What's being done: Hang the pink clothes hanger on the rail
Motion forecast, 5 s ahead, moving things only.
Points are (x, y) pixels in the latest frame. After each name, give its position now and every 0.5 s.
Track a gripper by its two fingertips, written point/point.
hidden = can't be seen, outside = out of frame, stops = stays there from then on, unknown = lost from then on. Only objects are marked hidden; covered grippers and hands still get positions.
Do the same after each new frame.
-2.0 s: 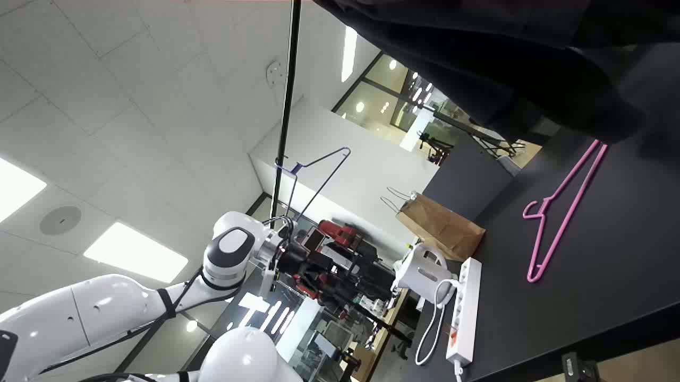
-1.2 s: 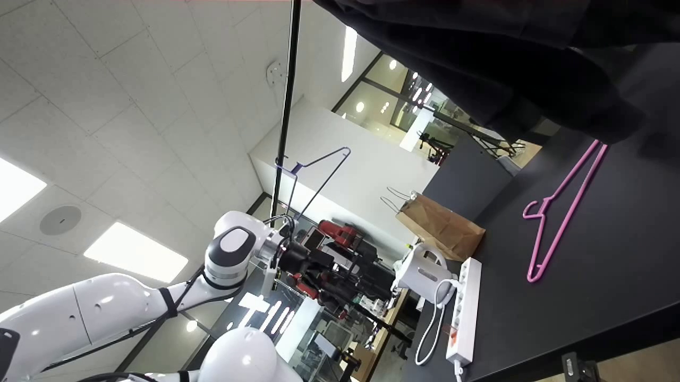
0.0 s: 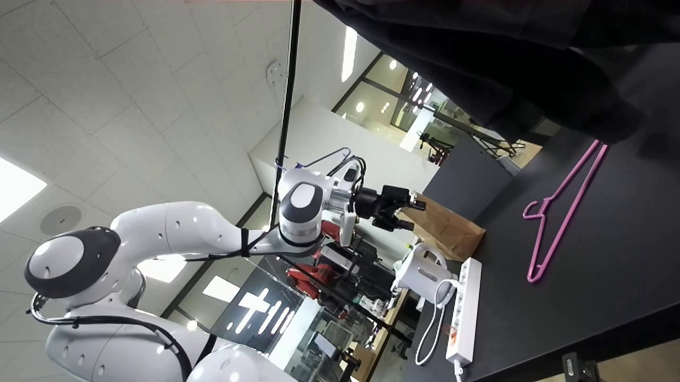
gripper: (424, 206)/(414, 226) (424, 206)/(413, 226) (438, 208)/(426, 227) (473, 204)/(457, 222) (512, 216)/(492, 231) (535, 233)/(514, 245) (545, 233)/(527, 244) (539, 234)/(532, 238) (538, 230)/(536, 231) (537, 224)/(526, 231) (539, 222)/(519, 234)

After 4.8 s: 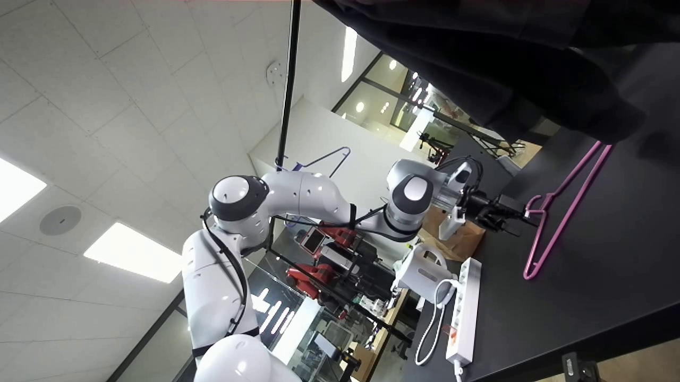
pink clothes hanger: (564, 206) (564, 206) (563, 206) (561, 205) (560, 205) (518, 205) (476, 206) (434, 205) (396, 194) (365, 183) (362, 174)
gripper: (539, 223)/(522, 233) (539, 223)/(518, 233) (542, 225)/(520, 235) (544, 230)/(529, 237) (537, 232)/(535, 233) (534, 229)/(532, 230) (468, 229)/(466, 230) (414, 228)/(412, 229) (371, 218)/(369, 219) (344, 202)/(342, 204) (346, 194)/(344, 196)

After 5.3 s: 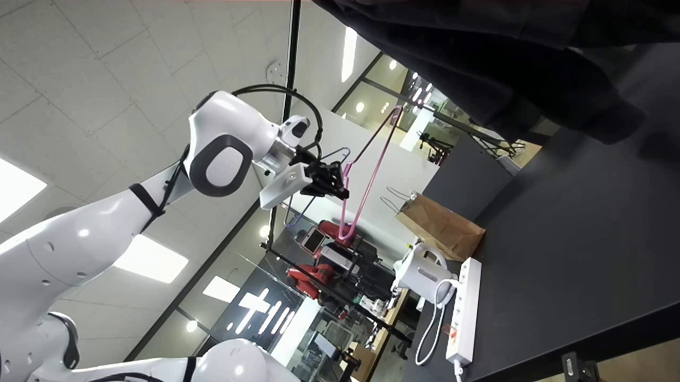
pink clothes hanger: (365, 174) (364, 173) (336, 166) (319, 153) (306, 141) (313, 135) (320, 128) (322, 129) (322, 133) (320, 136) (318, 137)
gripper: (348, 195)/(346, 196) (348, 194)/(346, 196) (321, 185)/(319, 186) (293, 171)/(291, 172) (291, 159)/(288, 160) (300, 146)/(297, 147) (309, 143)/(306, 144) (312, 144)/(308, 145) (318, 136)/(301, 142) (311, 133)/(284, 146) (301, 129)/(275, 147)

